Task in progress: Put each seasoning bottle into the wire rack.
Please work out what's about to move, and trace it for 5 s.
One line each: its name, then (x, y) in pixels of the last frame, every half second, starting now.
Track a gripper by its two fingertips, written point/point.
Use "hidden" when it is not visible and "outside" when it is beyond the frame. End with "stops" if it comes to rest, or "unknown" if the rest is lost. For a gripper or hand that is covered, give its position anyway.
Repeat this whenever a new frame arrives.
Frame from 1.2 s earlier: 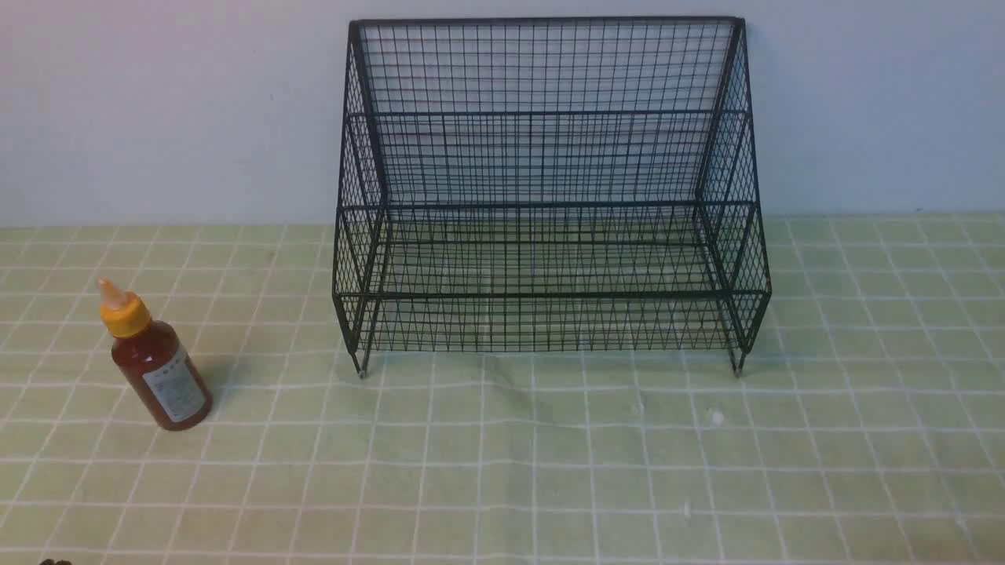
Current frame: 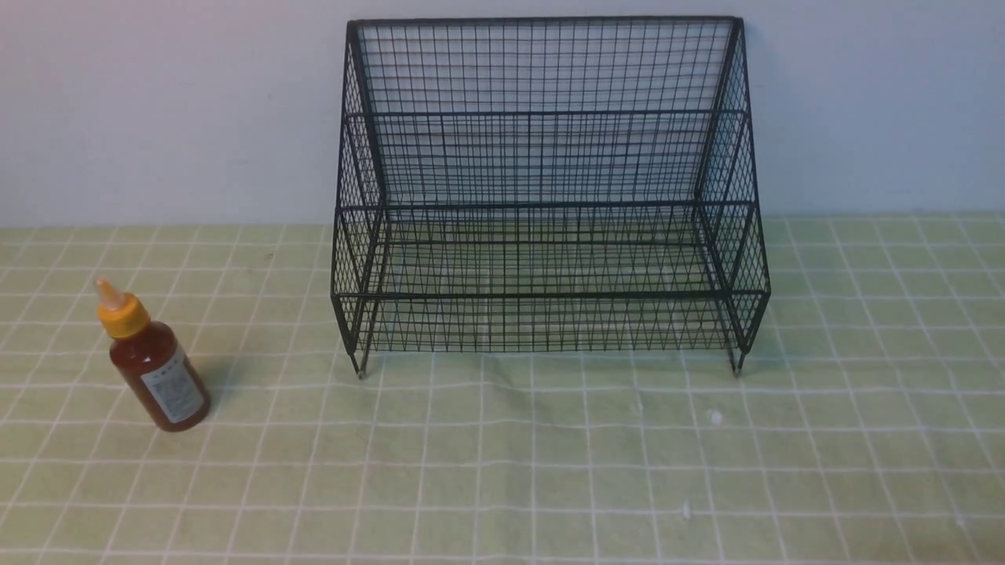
red sauce bottle with yellow cap: (157, 364) (157, 364) (157, 364) (157, 364) (157, 364) (158, 364) (202, 342) (305, 287) (408, 232) (418, 268) (419, 270)
robot's left gripper: outside outside (100, 217)/(101, 217) (85, 264)/(125, 265) (88, 299)/(167, 306) (108, 330)/(159, 334) (127, 251)/(166, 251) (258, 101)/(298, 104) (381, 180)/(415, 189) (398, 230)/(429, 239) (394, 134)/(432, 143)

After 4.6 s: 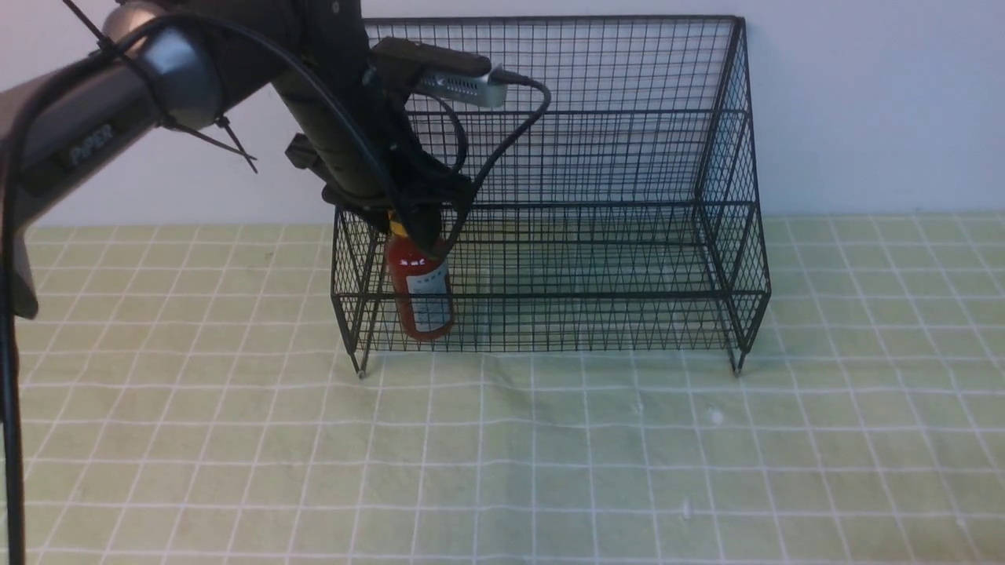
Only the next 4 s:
robot's left gripper: (398, 228)/(432, 238) (391, 100)/(416, 105) outside outside outside (36, 545)/(36, 545) outside stops

